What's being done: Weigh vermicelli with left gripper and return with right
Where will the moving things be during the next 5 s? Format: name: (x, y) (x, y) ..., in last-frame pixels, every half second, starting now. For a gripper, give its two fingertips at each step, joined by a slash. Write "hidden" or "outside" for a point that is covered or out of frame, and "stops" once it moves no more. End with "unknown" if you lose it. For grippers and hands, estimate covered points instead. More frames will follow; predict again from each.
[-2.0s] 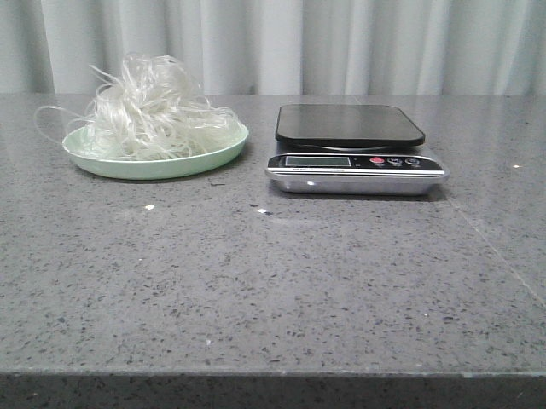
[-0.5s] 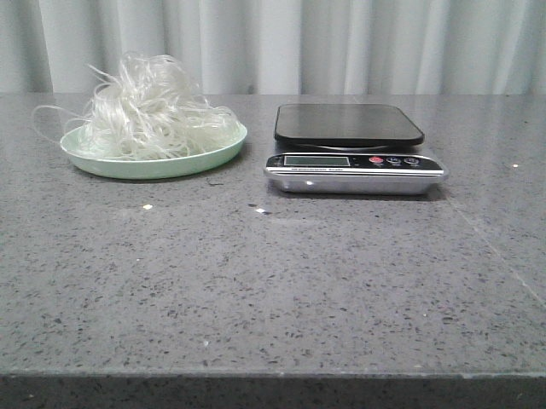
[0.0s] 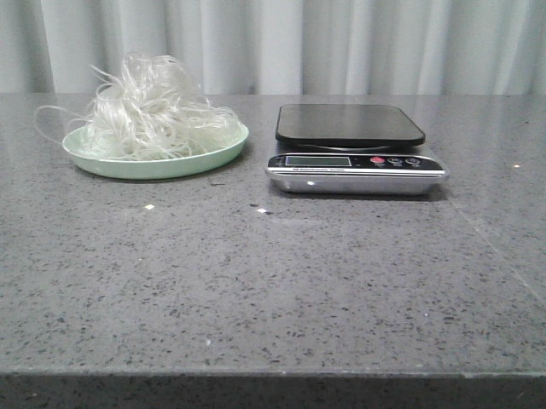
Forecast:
white vermicelli bundle: (156, 116) (156, 116) (156, 116) (156, 119) (159, 119) (159, 82) (171, 7) hidden (364, 96) (365, 96) (364, 90)
left gripper: outside outside (78, 37)/(156, 28) (94, 97)/(173, 98) (121, 110)/(166, 115) (120, 67)/(154, 72) outside outside (333, 73)/(363, 77) (335, 75)/(365, 79) (305, 39)/(368, 42)

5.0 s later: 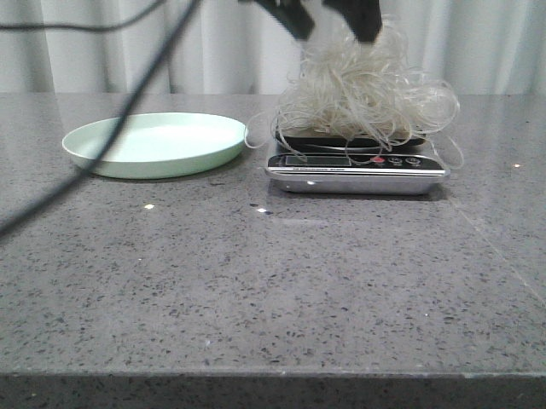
white vermicelli bundle: (364, 89) (364, 89) (364, 89) (364, 89) (364, 89) (364, 89) (364, 90) (364, 91) (361, 94) (363, 88) (379, 24)
right gripper: outside outside outside outside outside outside outside (342, 63)/(404, 60) (349, 76)/(383, 76) (354, 67)/(375, 70) outside

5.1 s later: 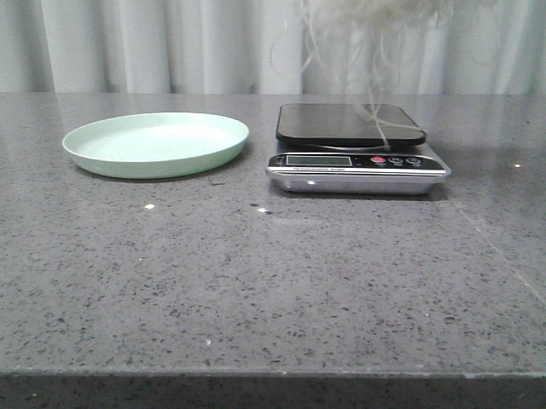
white vermicelli bundle: (384, 4) hidden (183, 91) (183, 107) stops
right gripper: outside outside (160, 55)/(182, 57) (161, 78)/(181, 80) (152, 71)/(190, 70) outside outside outside outside outside outside

